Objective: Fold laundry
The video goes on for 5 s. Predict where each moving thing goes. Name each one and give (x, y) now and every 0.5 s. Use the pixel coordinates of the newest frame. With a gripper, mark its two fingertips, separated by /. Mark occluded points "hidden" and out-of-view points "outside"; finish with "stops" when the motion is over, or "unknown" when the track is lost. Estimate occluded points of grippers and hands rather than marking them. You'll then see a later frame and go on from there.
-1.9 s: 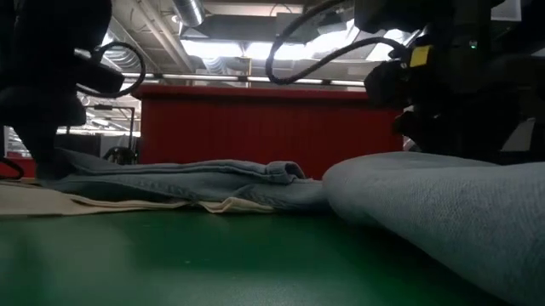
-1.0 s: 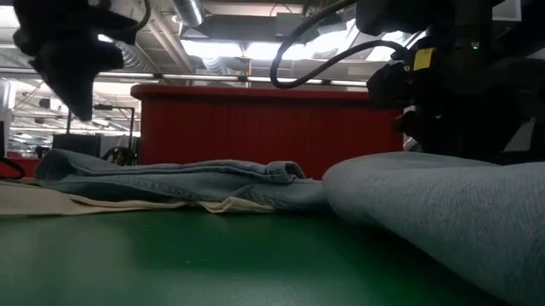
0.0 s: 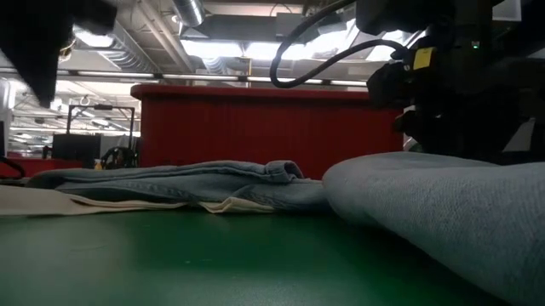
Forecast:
light blue jeans: (392, 203) (392, 203) (392, 203) (390, 203) (389, 202) (389, 199) (389, 193) (393, 188) (407, 183) (422, 173) (443, 170)
robot's left gripper: (44, 102)/(47, 101) (81, 70)/(86, 66) (63, 122)/(79, 121) (81, 180)/(101, 176) (61, 202)/(80, 200) (76, 201)/(79, 201) (106, 142)/(106, 142) (197, 63)/(197, 62) (303, 17)/(303, 17) outside (526, 62)/(528, 60)
robot's right gripper: (472, 197)/(450, 195) (472, 197)/(450, 195) (473, 197)/(450, 195) (473, 197)/(450, 195) (473, 197)/(451, 195) (468, 168)/(446, 168) (446, 114)/(426, 118) (442, 38)/(427, 48) outside/(434, 4) outside outside

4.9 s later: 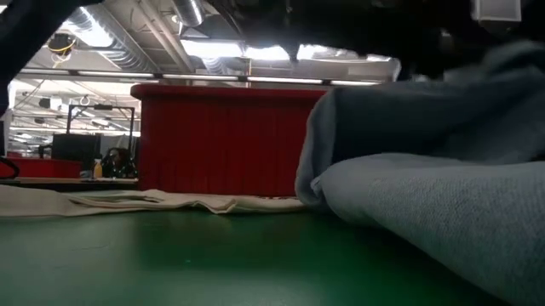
light blue jeans: (443, 170) (444, 172) (445, 174) (445, 181) (444, 193) (444, 196) (443, 207) (443, 210) (443, 210) (448, 210) (450, 210)
robot's left gripper: (521, 41)/(522, 40) (514, 61)/(515, 58) (508, 68)/(511, 62) (500, 77)/(514, 54) (487, 54)/(501, 36) (402, 132)/(408, 128) (376, 198)/(380, 199) (379, 194)/(383, 194) (398, 153)/(403, 152) (379, 162)/(383, 162) (354, 177)/(357, 177)
robot's right gripper: outside outside outside outside outside/(479, 14) outside outside outside outside outside outside

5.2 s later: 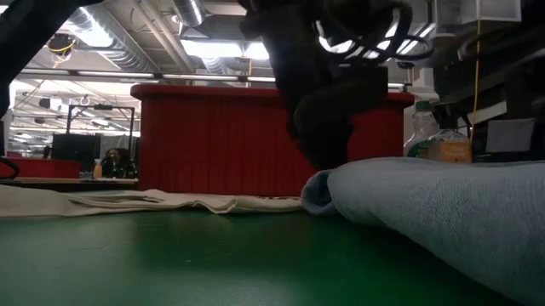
light blue jeans: (450, 210) (443, 212) (439, 213) stops
robot's left gripper: (340, 195)/(343, 197) (305, 192)/(307, 195) (304, 169)/(306, 171) (320, 131)/(321, 132) (358, 103)/(360, 102) (363, 99)/(369, 96) (365, 98)/(371, 95) (365, 99)/(371, 96) (365, 99)/(371, 96) (382, 91)/(391, 85) (378, 76)/(383, 58)
robot's right gripper: outside outside/(532, 195) (502, 170)/(491, 162) outside outside outside outside outside outside outside outside

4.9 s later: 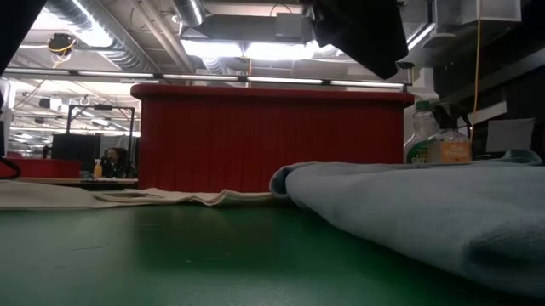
light blue jeans: (435, 212) (437, 208) (434, 201) (443, 159) (446, 140) (450, 144) (450, 135) (449, 128) (446, 126) (443, 127) (439, 129)
robot's left gripper: (390, 70)/(397, 51) (339, 90)/(333, 77) (331, 79)/(320, 64) (329, 80)/(320, 66) (327, 81)/(318, 67) (298, 114)/(289, 106) (350, 145)/(348, 142) (364, 140)/(361, 135) (331, 138)/(327, 138) (355, 72)/(364, 70) (360, 70)/(380, 55)
robot's right gripper: outside outside outside outside (538, 74)/(529, 78) outside/(541, 80) (525, 81)/(518, 86) (522, 82)/(515, 87) (496, 91)/(493, 95) (483, 95)/(481, 99) (476, 97)/(474, 101)

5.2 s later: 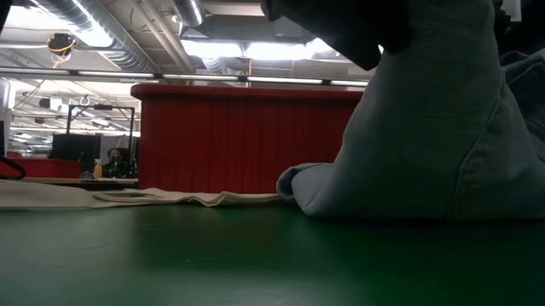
light blue jeans: (438, 129) (431, 129) (424, 129) (419, 135) (416, 144) (417, 159) (417, 161) (417, 162) (421, 175) (422, 180) (421, 181)
robot's left gripper: (375, 63)/(398, 46) (399, 54)/(422, 38) (367, 71)/(369, 71) (335, 33)/(335, 33) (317, 92)/(317, 92) (307, 137)/(307, 138) (308, 145)/(309, 145) (308, 143)/(311, 146) (307, 142)/(312, 146) (358, 133)/(365, 130) (332, 199)/(337, 201)
robot's right gripper: (476, 97)/(474, 101) (475, 98)/(473, 101) (500, 93)/(497, 96) (490, 70)/(488, 72) (463, 98)/(463, 97) (450, 123)/(450, 122) (442, 123)/(441, 119) (439, 121)/(438, 115) (435, 120)/(435, 106) (456, 132)/(450, 128) (459, 129)/(452, 131)

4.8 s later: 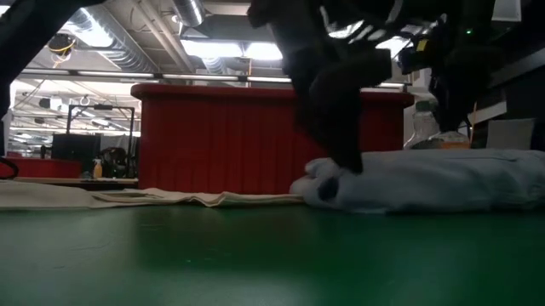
light blue jeans: (422, 181) (421, 180) (417, 181) (415, 182) (414, 182) (413, 182) (412, 183) (412, 183) (411, 178) (410, 176) (408, 174)
cream canvas cloth: (135, 198) (135, 198) (123, 198) (119, 198) (117, 198) (117, 198) (117, 198) (117, 198) (119, 198) stops
robot's left gripper: (349, 175)/(356, 176) (327, 210)/(332, 213) (316, 226)/(318, 229) (349, 92)/(351, 84) (309, 120)/(311, 119) (294, 168)/(296, 166) (293, 176)/(295, 175) (289, 172)/(290, 172) (276, 149)/(276, 149) (281, 152)/(281, 152) (289, 153)/(292, 153)
robot's right gripper: (455, 130)/(449, 131) (473, 125)/(463, 132) (482, 121)/(467, 132) (479, 109)/(464, 116) (509, 142)/(486, 144) (499, 153)/(476, 151) (491, 153)/(469, 151) (479, 152)/(478, 152) (452, 122)/(451, 122) (444, 118)/(444, 118) (445, 119)/(445, 119)

